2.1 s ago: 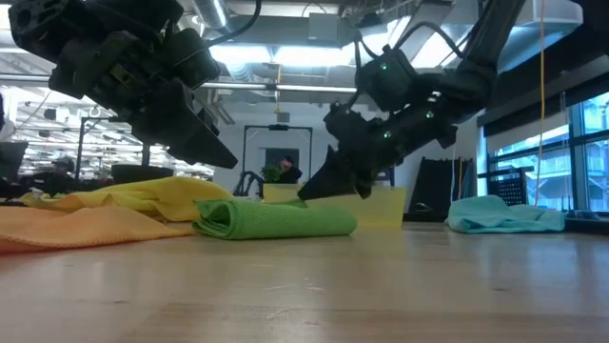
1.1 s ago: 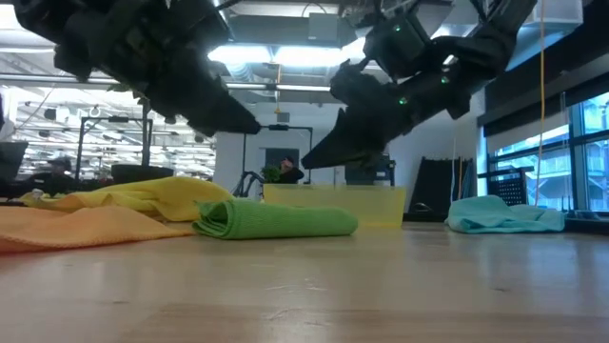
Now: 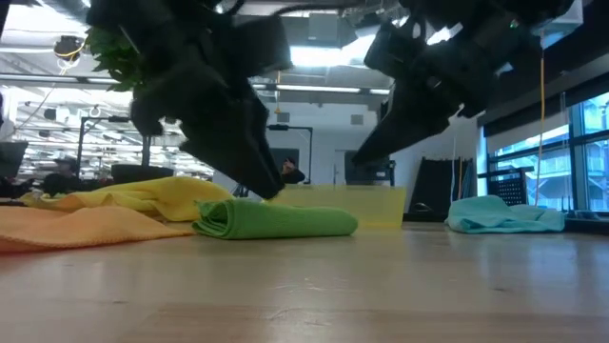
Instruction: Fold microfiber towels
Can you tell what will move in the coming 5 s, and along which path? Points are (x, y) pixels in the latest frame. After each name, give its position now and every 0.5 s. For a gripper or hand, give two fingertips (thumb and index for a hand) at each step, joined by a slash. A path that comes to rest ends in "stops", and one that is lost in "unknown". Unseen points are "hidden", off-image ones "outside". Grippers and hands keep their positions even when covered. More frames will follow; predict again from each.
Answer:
green microfiber towel: (275, 220) (275, 220) (275, 220) (274, 221) (273, 221) (270, 218) (268, 212) (271, 208) (273, 206) (273, 210) (273, 215)
robot's left gripper: (279, 192)/(271, 200) (275, 194)/(272, 211) (259, 214)/(256, 237) (259, 225)/(256, 249) (256, 234)/(255, 245) (253, 236)/(253, 237) (265, 201)/(265, 201) (278, 184)/(278, 184) (276, 186)/(276, 186) (265, 192)/(262, 197) (271, 192)/(270, 206)
robot's right gripper: (358, 159)/(355, 161) (359, 159)/(357, 161) (358, 159)/(356, 160) (361, 219)/(351, 206) (347, 240)/(328, 203) (345, 245)/(327, 211) (346, 243)/(329, 208) (344, 242)/(327, 206) (344, 234)/(335, 213) (333, 222)/(331, 220) (327, 217)/(327, 216)

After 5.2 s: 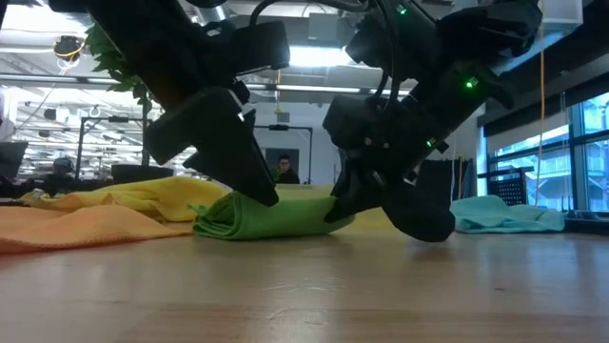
green microfiber towel: (273, 216) (276, 218) (281, 217) (293, 201) (307, 149) (328, 127) (336, 146) (337, 163) (339, 176) (340, 183) (340, 187)
human hand: outside outside outside outside outside outside outside outside (67, 24)/(95, 30) (20, 34)/(75, 36) (12, 46)/(73, 36)
robot's left gripper: (271, 189)/(272, 203) (271, 211)/(272, 229) (245, 219)/(245, 237) (254, 200)/(254, 201) (274, 121)/(274, 121) (303, 117)/(303, 117) (309, 134)/(309, 134) (312, 151)/(312, 151) (316, 164)/(316, 164) (313, 166)/(313, 166) (314, 177)/(314, 177)
robot's right gripper: (328, 217)/(327, 215) (327, 216)/(326, 215) (331, 220)/(331, 218) (345, 206)/(344, 205) (350, 127)/(350, 126) (366, 117)/(366, 117) (367, 132)/(367, 131) (363, 154)/(363, 153) (364, 163)/(364, 162) (362, 177)/(362, 176) (366, 185)/(366, 184)

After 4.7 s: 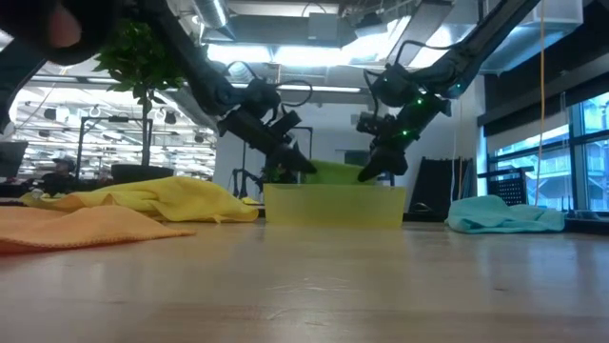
green microfiber towel: (340, 186) (340, 187) (341, 191) (343, 199) (347, 210) (349, 215) stops
human hand: (0, 38)/(67, 38) (20, 52)/(77, 35) (11, 60)/(65, 39) (0, 59)/(51, 43) outside outside outside outside outside outside outside
robot's left gripper: (313, 171)/(313, 171) (314, 177)/(314, 177) (313, 176)/(313, 176) (312, 184)/(311, 187) (308, 191)/(305, 195) (312, 167)/(310, 168) (313, 104)/(309, 100) (254, 69)/(252, 66) (181, 148)/(181, 148) (168, 160)/(167, 160) (172, 197)/(155, 202)
robot's right gripper: (364, 180)/(364, 179) (366, 185)/(366, 184) (366, 180)/(366, 179) (371, 196)/(371, 195) (377, 202)/(374, 199) (375, 171)/(372, 169) (398, 84)/(390, 91) (412, 64)/(402, 74) (427, 52)/(417, 68) (426, 19)/(411, 44) outside/(404, 14)

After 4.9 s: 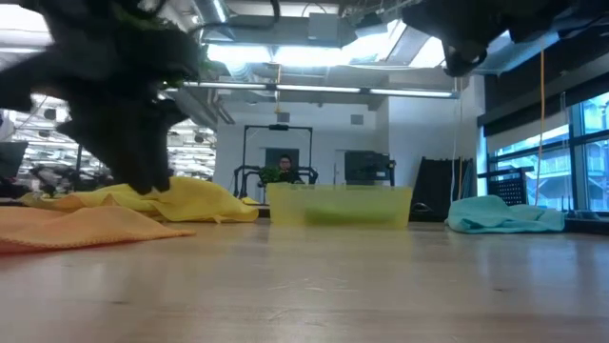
orange microfiber towel: (71, 228) (71, 228) (76, 230) (142, 231) (207, 233) (285, 204) (301, 182) (305, 169) (306, 159) (295, 159) (283, 150)
robot's left gripper: (166, 191)/(149, 194) (182, 213)/(167, 211) (185, 243)/(171, 248) (258, 181)/(258, 181) (320, 83)/(320, 83) (319, 30)/(319, 30) (318, 27)/(318, 27) outside outside (269, 2)/(269, 2) (262, 2)/(262, 2)
robot's right gripper: outside/(405, 14) outside/(400, 18) outside/(400, 20) (407, 4)/(394, 25) (382, 62)/(376, 79) (370, 123)/(365, 152) (383, 165)/(374, 204) (385, 203)/(373, 237) (414, 183)/(402, 208) (403, 199)/(397, 216) (395, 160)/(394, 162)

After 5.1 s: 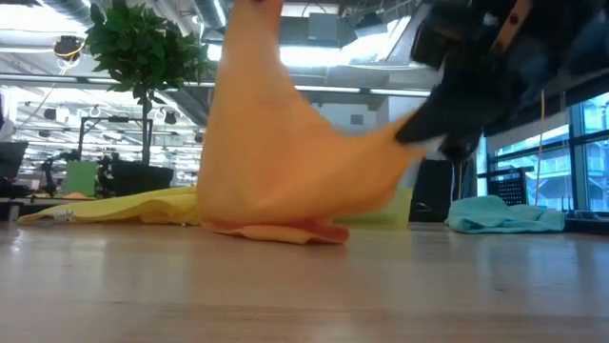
orange microfiber towel: (281, 148) (301, 128) (328, 102) (325, 112) (313, 144) (299, 202) (305, 229) (313, 246) (319, 247) stops
robot's left gripper: outside outside outside outside outside (141, 132)/(141, 132) (177, 151)/(180, 151) (178, 160)/(180, 162) (147, 147)/(138, 143) (59, 179)/(35, 182) (85, 241)/(69, 251)
robot's right gripper: (399, 136)/(399, 138) (420, 39)/(420, 40) outside outside outside (462, 126)/(462, 127) (444, 183)/(444, 183) (435, 189)/(436, 188) (431, 131)/(435, 132) (445, 77)/(436, 91) (431, 147)/(415, 156)

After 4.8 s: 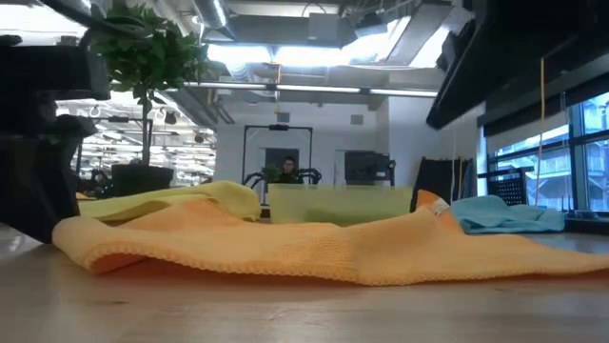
orange microfiber towel: (319, 248) (319, 249) (317, 240) (314, 232) (320, 225) (324, 221) (324, 218) (310, 211) (269, 210) (236, 226) (233, 235)
robot's left gripper: (77, 237)/(60, 248) (76, 243)/(54, 252) (66, 183)/(32, 180) (74, 211)/(22, 216) (152, 225)/(131, 244) (209, 222)/(199, 239) (219, 217)/(210, 231) (211, 213)/(211, 214) (100, 187)/(100, 187) outside outside
robot's right gripper: (446, 116)/(434, 127) (397, 204)/(389, 204) (366, 240)/(366, 235) (350, 236)/(354, 232) (348, 236)/(353, 232) (348, 236)/(353, 232) (350, 236)/(354, 232) (351, 237)/(355, 232) (353, 237)/(357, 233) stops

